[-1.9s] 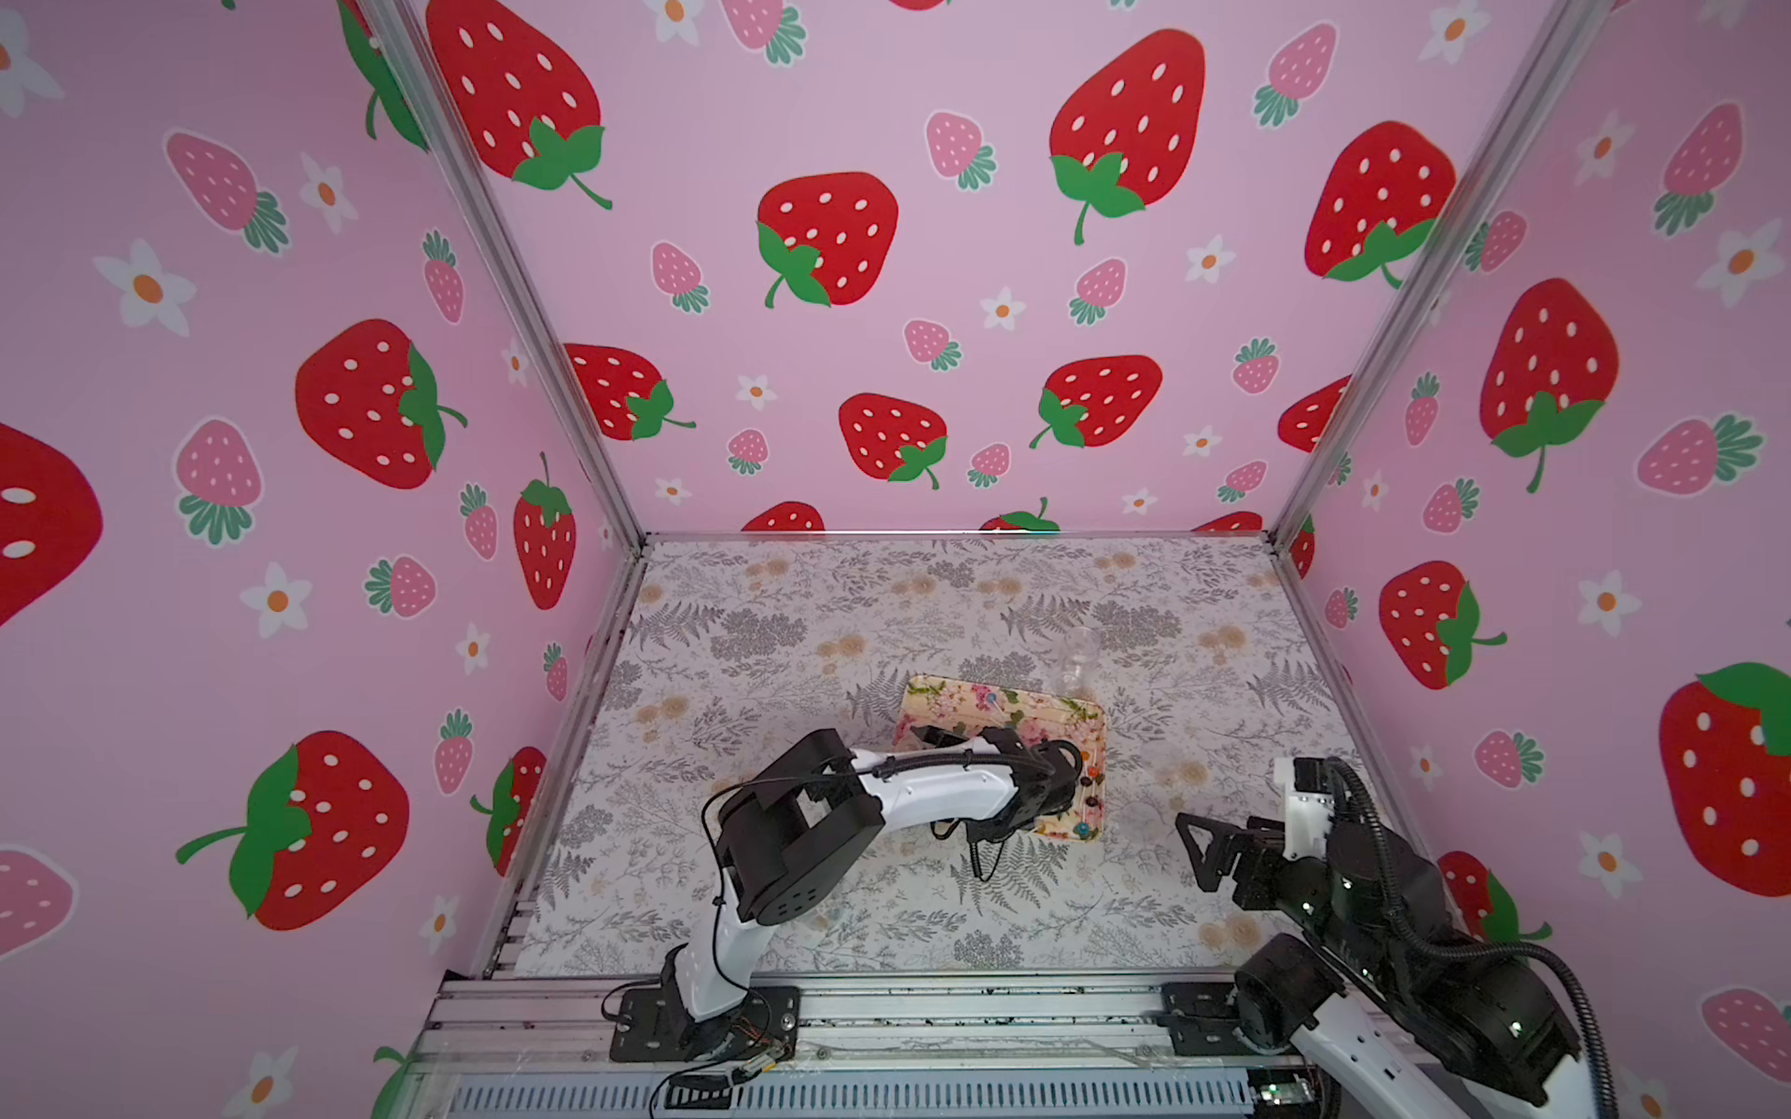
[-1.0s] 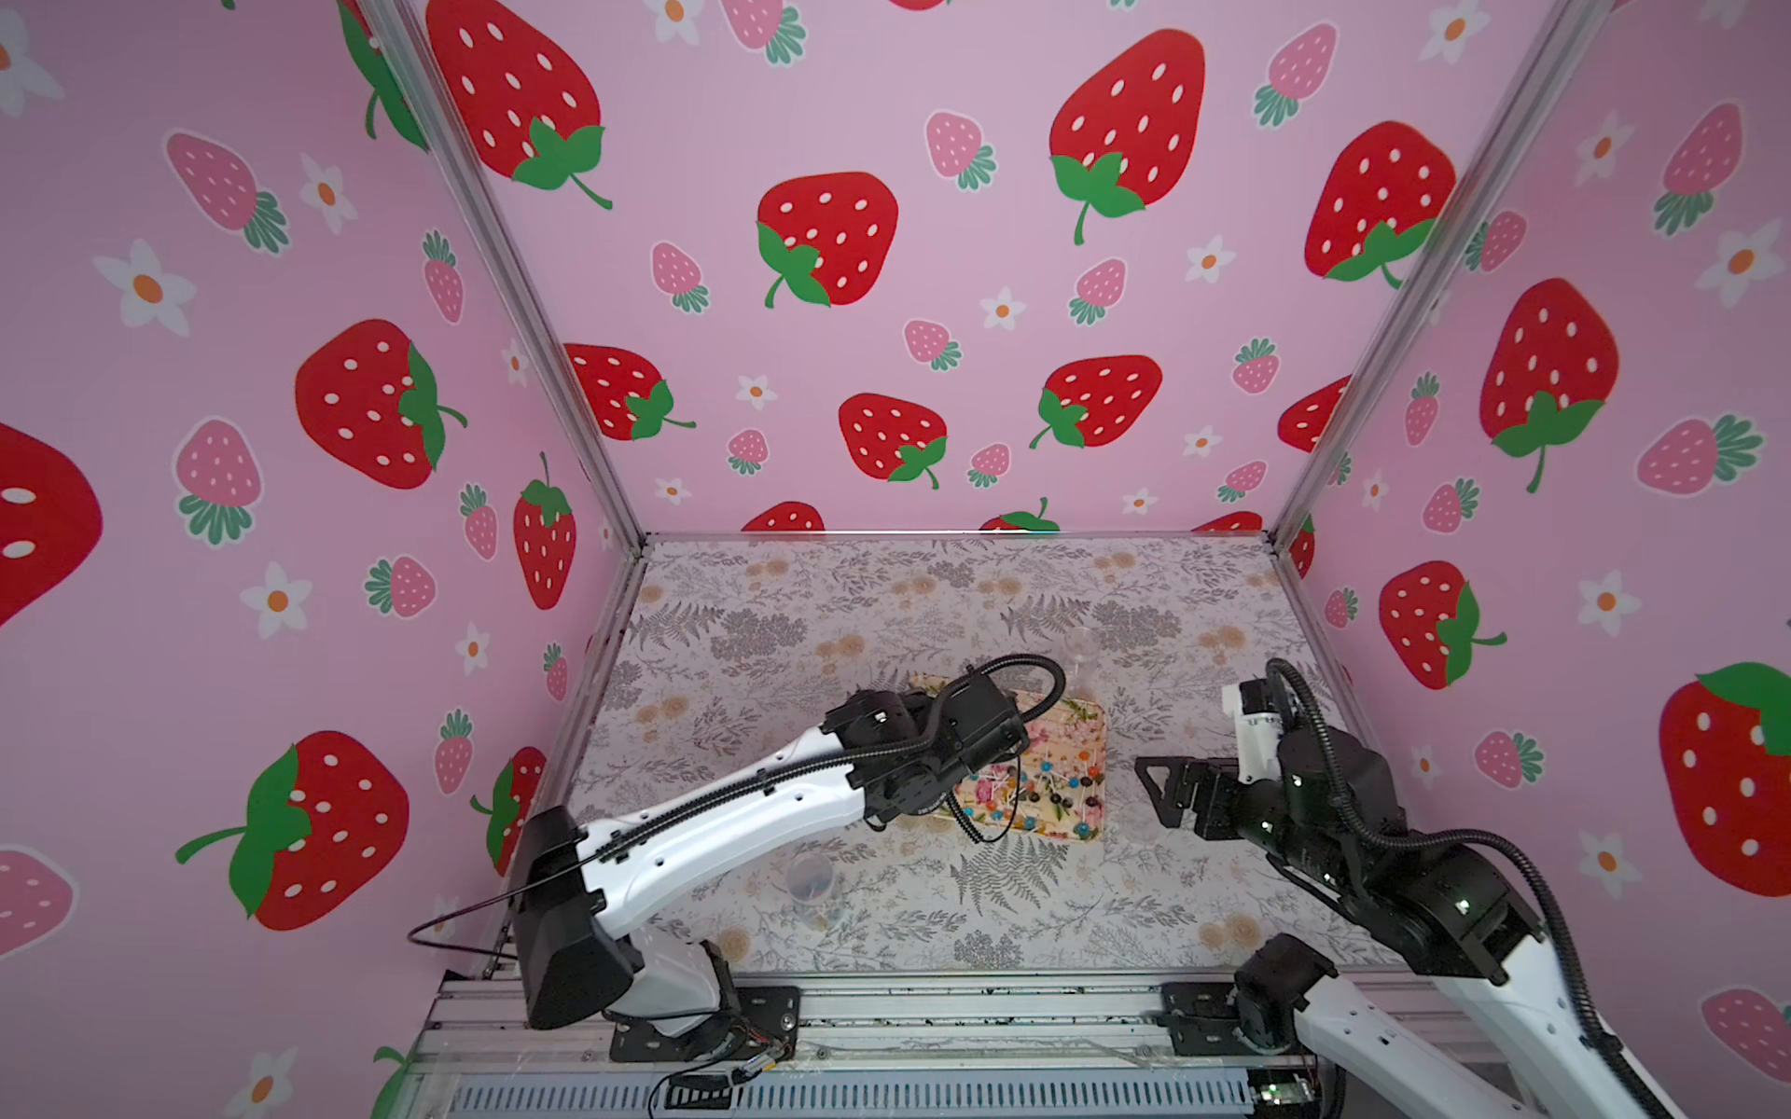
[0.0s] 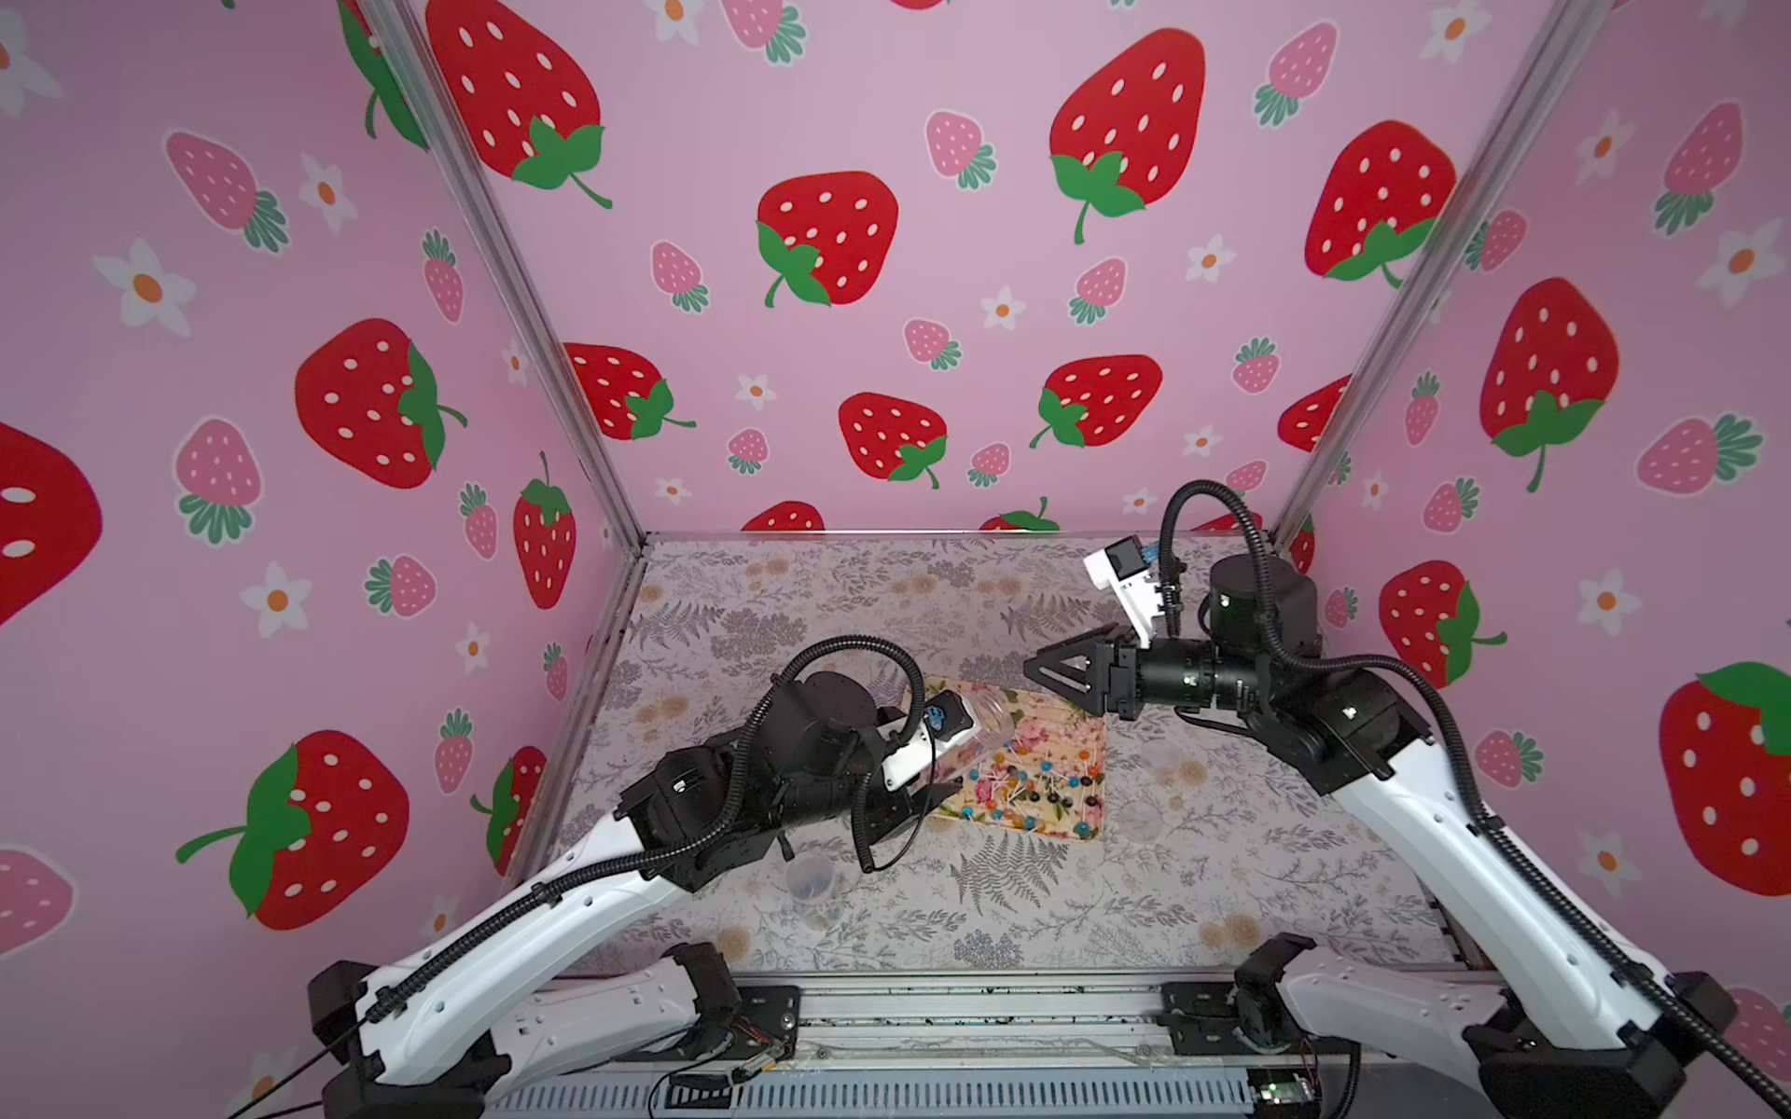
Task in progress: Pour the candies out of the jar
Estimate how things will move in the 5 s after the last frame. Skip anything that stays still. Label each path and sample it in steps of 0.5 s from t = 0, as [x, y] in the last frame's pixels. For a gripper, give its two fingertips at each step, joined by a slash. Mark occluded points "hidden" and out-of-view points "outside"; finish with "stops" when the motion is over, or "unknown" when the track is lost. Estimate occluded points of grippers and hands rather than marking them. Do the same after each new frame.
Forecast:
empty clear plastic jar: [974, 739] [977, 739] [979, 741] [982, 744] [982, 738] [1006, 700] [1028, 657] stops
robot's left gripper: [935, 738]/[957, 787] [940, 739]/[964, 788] [947, 744]/[968, 793] [949, 754]/[969, 804] [941, 746]/[968, 813] [852, 719]/[916, 785] [811, 740]/[882, 787] [811, 764]/[878, 810] stops
robot's right gripper: [1026, 668]/[1038, 658] [1004, 703]/[1012, 690] [990, 717]/[997, 702] [986, 738]/[991, 728] [988, 739]/[990, 735] [1028, 700]/[1032, 697] [1047, 638]/[1052, 635] [1033, 626]/[1037, 622] [1031, 633]/[1035, 630] [1026, 636]/[1042, 624] [1022, 591]/[1051, 573]

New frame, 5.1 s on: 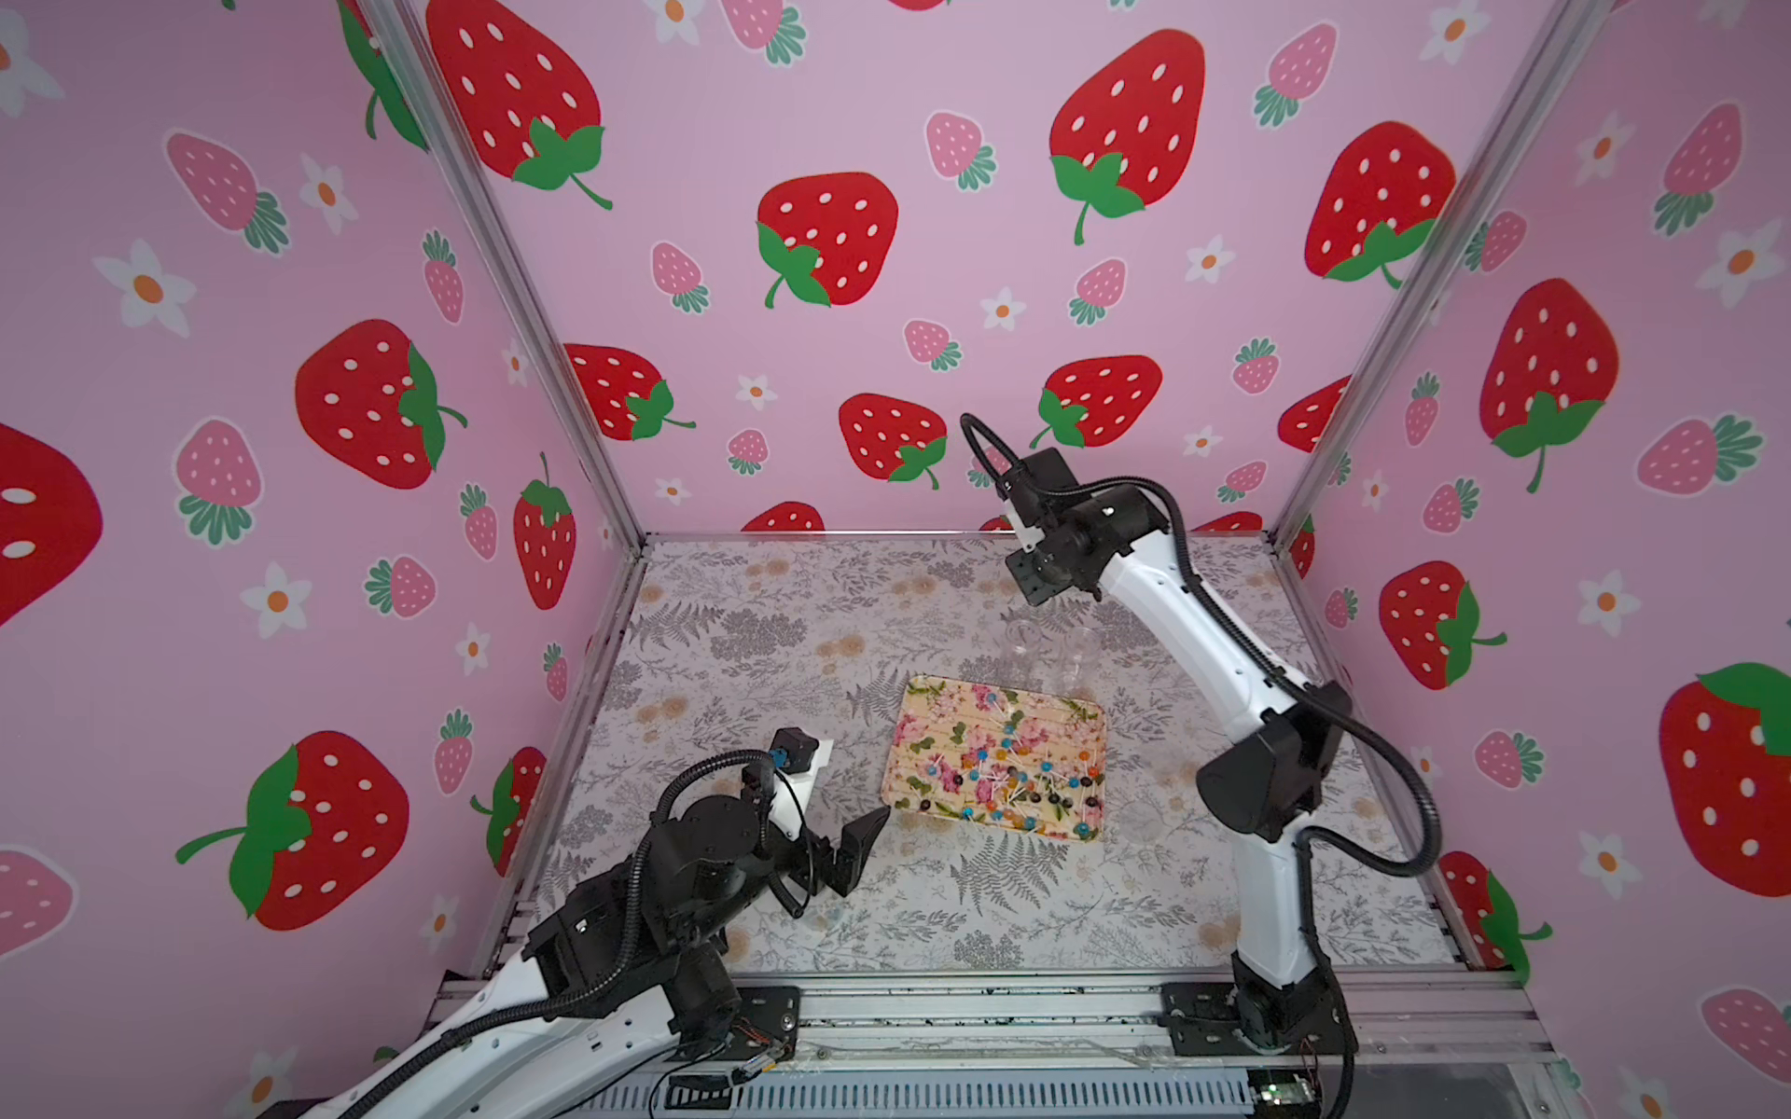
clear jar of candies: [812, 881] [812, 881] [812, 881] [812, 881] [812, 881] [826, 872] [843, 860] [884, 829] [959, 767] [1001, 730] [993, 730]
clear jar lid: hidden [809, 876] [809, 876] [809, 876] [809, 876] [824, 864] [842, 850] [887, 815] [971, 746] [1019, 703] [1013, 699]
robot's left gripper: [819, 764]/[887, 809] [770, 750]/[839, 749] [768, 766]/[813, 728] [767, 776]/[803, 728] [767, 775]/[803, 726] [769, 777]/[803, 728] [769, 777]/[803, 727] [780, 762]/[814, 720] [871, 750]/[919, 770] [948, 759]/[989, 817] [958, 745]/[997, 811]
robot's right gripper: [1029, 578]/[1062, 560] [1011, 702]/[1058, 661] [899, 848]/[934, 773] [817, 913]/[844, 828] [794, 911]/[819, 830] [786, 896]/[805, 839] [802, 885]/[819, 836] [869, 803]/[892, 759] [973, 724]/[1002, 694] [993, 715]/[1019, 688] [989, 715]/[1008, 686]

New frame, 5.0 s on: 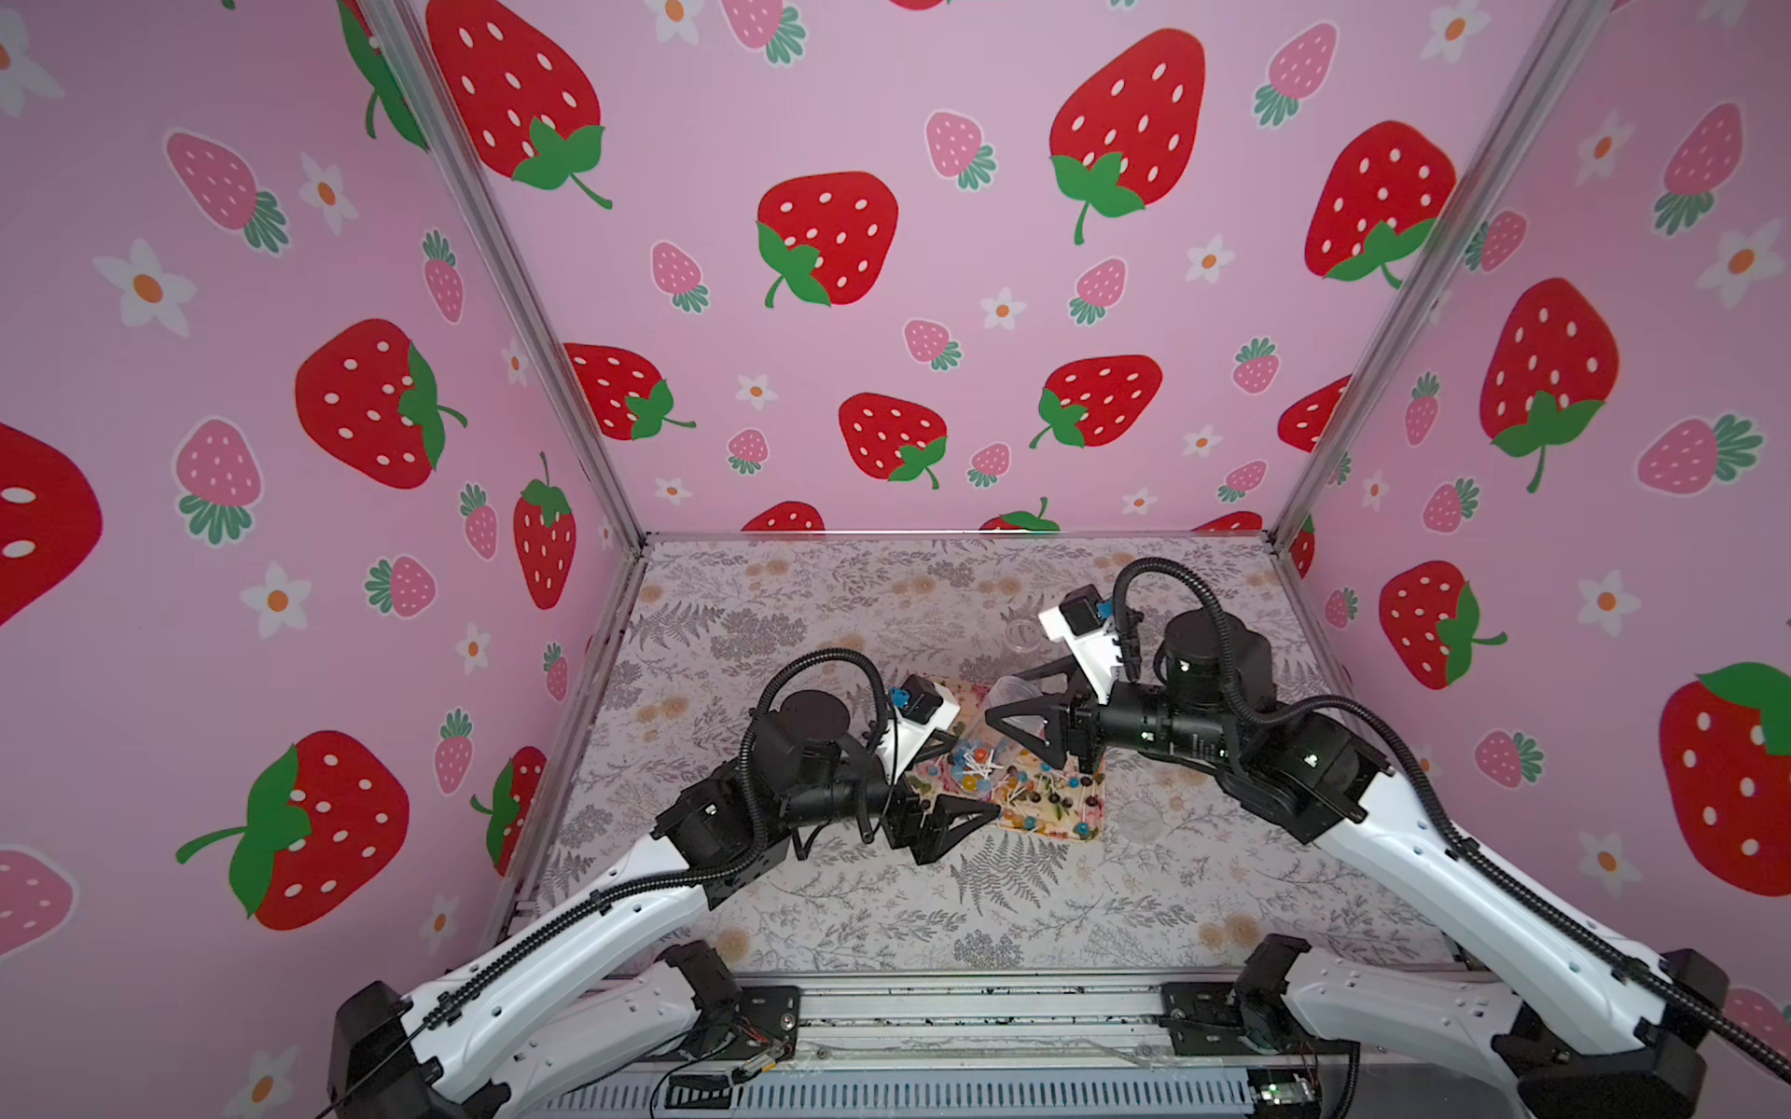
robot's left gripper: [958, 745]/[997, 811] [980, 740]/[1011, 802] [986, 750]/[1006, 793] [984, 748]/[1003, 788] [983, 742]/[1003, 781] [982, 741]/[1003, 780] [980, 741]/[1001, 779] [977, 741]/[998, 779] [977, 741]/[998, 779] [987, 739]/[1005, 780] [999, 737]/[1010, 783]
robot's right gripper: [989, 715]/[1008, 686] [983, 718]/[1000, 690] [983, 715]/[999, 688] [978, 714]/[1004, 676] [993, 676]/[1026, 645] [982, 676]/[1014, 648] [979, 677]/[1001, 657] [973, 688]/[1003, 656] [968, 691]/[989, 664] [975, 691]/[985, 659] [990, 704]/[972, 656]

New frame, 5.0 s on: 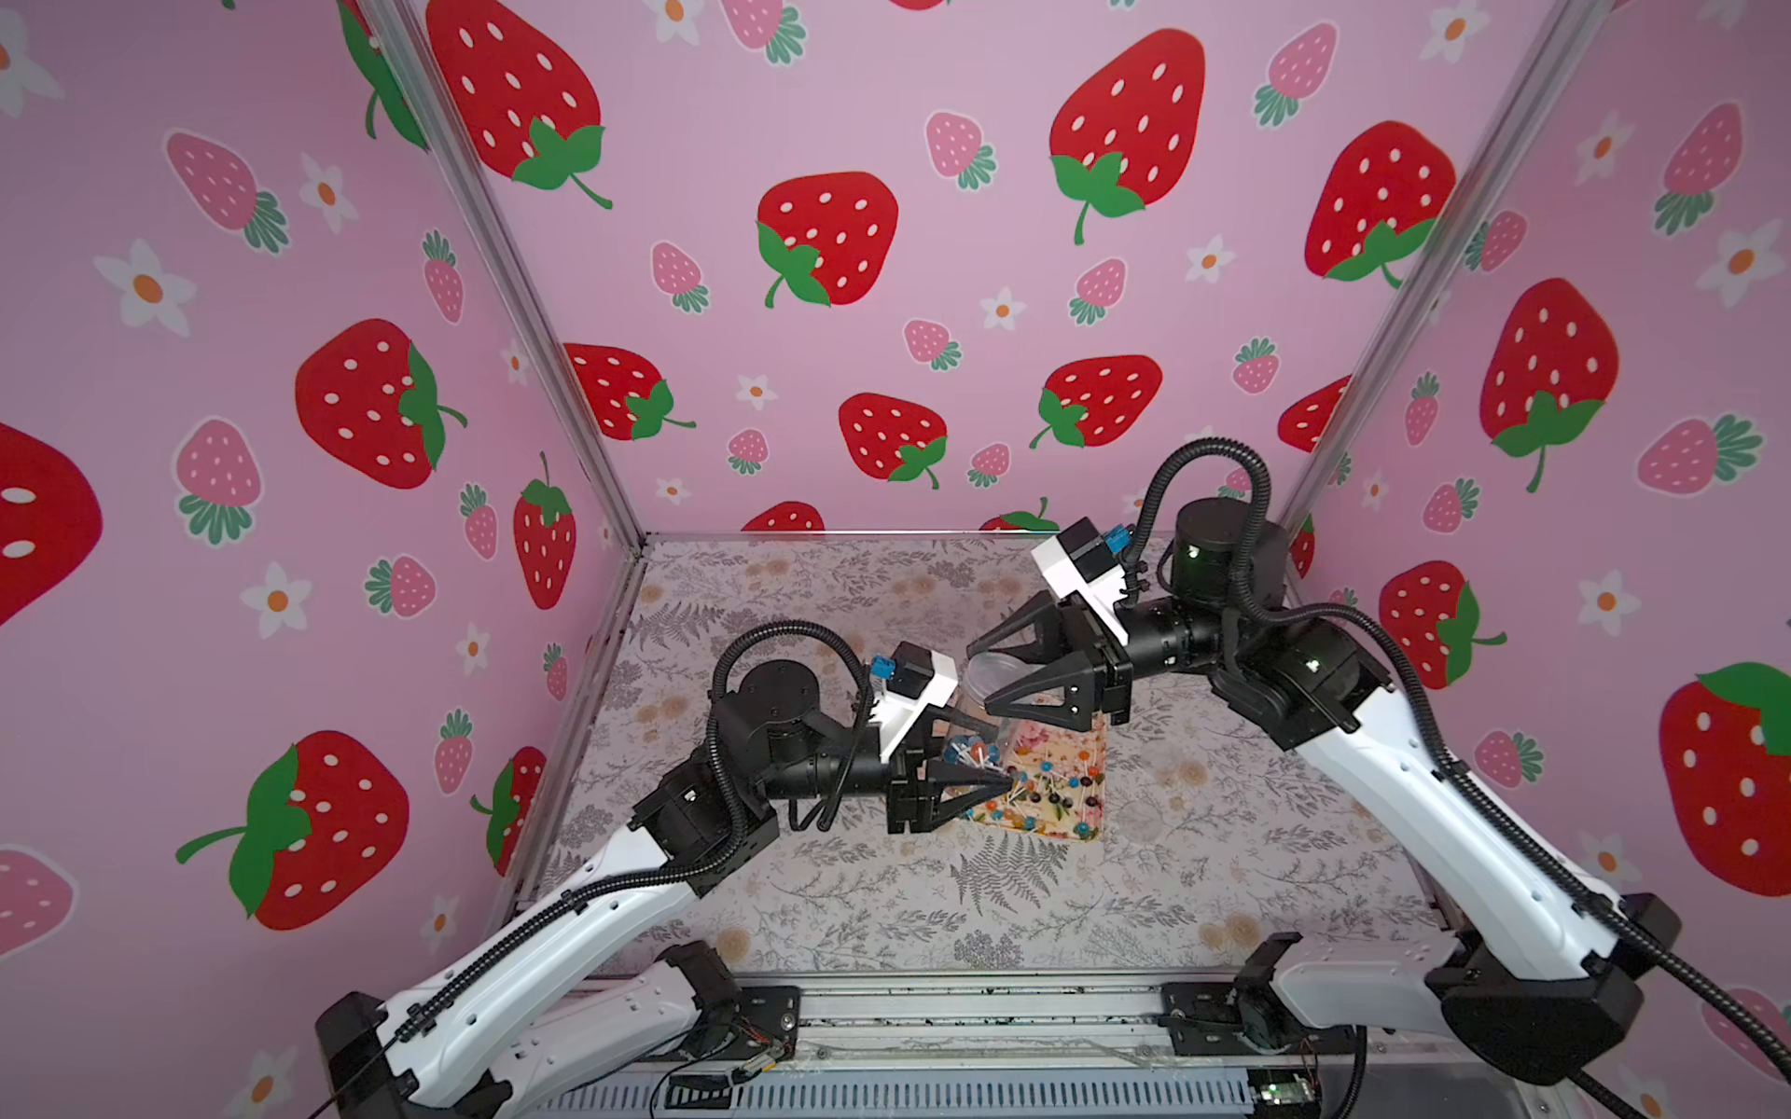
robot's right gripper: [990, 704]/[972, 656] [1026, 727]/[1000, 635] [1002, 659]/[1031, 616] [970, 677]/[1010, 639] [960, 685]/[995, 653] [967, 689]/[986, 659] [984, 715]/[979, 665] [988, 729]/[975, 656] [1016, 689]/[1033, 618] [976, 692]/[1013, 644] [963, 694]/[997, 652]

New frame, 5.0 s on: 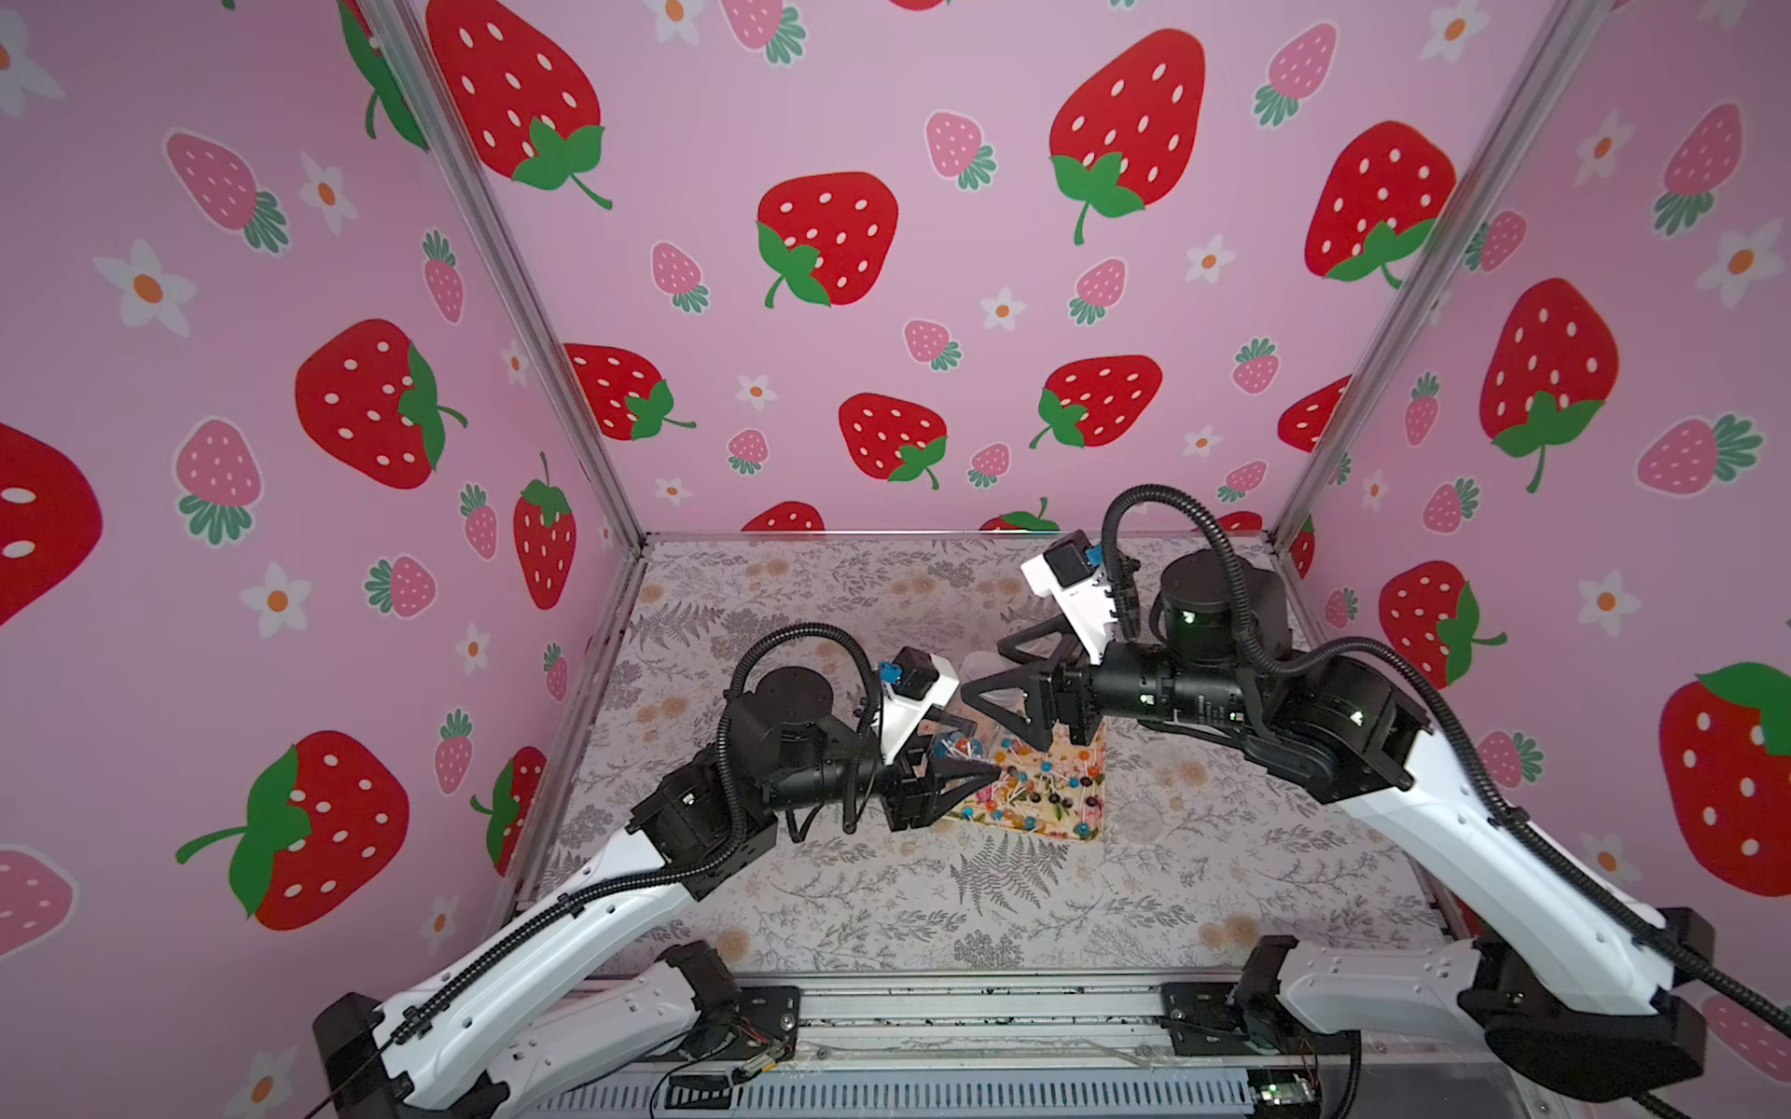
robot's right gripper: [963, 694]/[998, 652] [966, 690]/[988, 658] [981, 702]/[978, 652] [995, 723]/[976, 651] [1010, 672]/[1020, 607] [970, 675]/[1007, 629] [957, 686]/[988, 646] [970, 690]/[985, 651] [997, 711]/[989, 657] [1005, 716]/[990, 627] [1023, 665]/[1043, 597]

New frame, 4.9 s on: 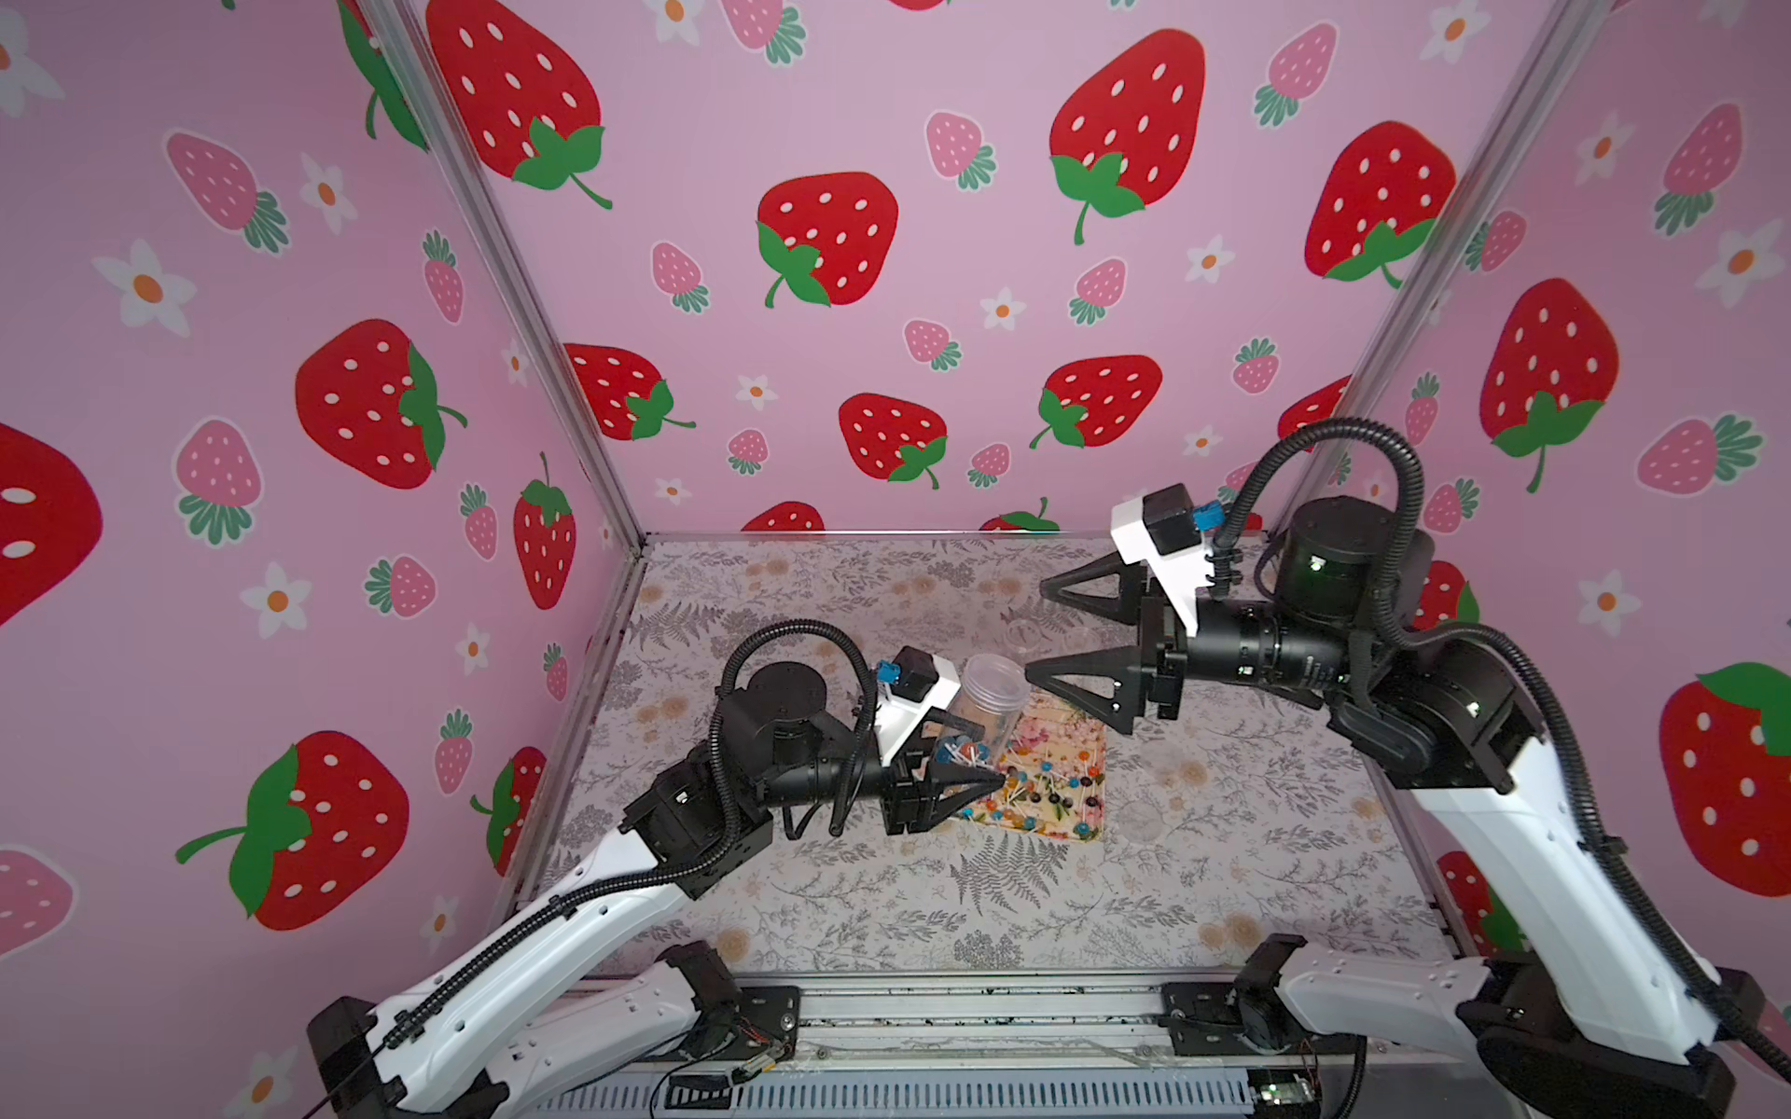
robot's right gripper: [1029, 669]/[1042, 591] [983, 692]/[1010, 635] [963, 700]/[987, 655] [980, 701]/[985, 654] [983, 708]/[975, 655] [981, 708]/[971, 647] [989, 688]/[987, 611] [994, 661]/[1023, 610] [979, 677]/[1008, 628] [968, 684]/[991, 642] [972, 689]/[985, 650]

